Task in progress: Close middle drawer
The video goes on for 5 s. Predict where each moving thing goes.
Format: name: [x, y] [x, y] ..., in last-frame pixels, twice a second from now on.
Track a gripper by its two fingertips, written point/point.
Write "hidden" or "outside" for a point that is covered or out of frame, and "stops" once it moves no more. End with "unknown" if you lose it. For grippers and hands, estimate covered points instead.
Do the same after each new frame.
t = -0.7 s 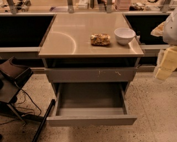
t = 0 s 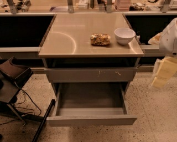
robot gripper: [153, 89]/[149, 42] [149, 98]/[144, 52] [145, 108]/[139, 62] [133, 121]/[130, 80] [121, 133]/[121, 97] [111, 141]/[113, 111] [107, 141]/[109, 116] [103, 141]/[105, 120] [100, 141]/[103, 124] [99, 141]/[103, 125] [100, 141]/[108, 119]

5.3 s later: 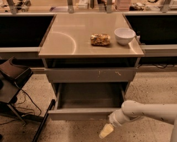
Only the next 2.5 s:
gray drawer: [91, 98] [91, 93] [91, 91] [91, 88] [90, 85] [90, 83]
robot gripper: [101, 137]/[109, 116] [98, 133]/[106, 112] [95, 129]/[104, 109] [93, 123]/[101, 104] [92, 116]/[100, 98] [91, 112]/[99, 95]

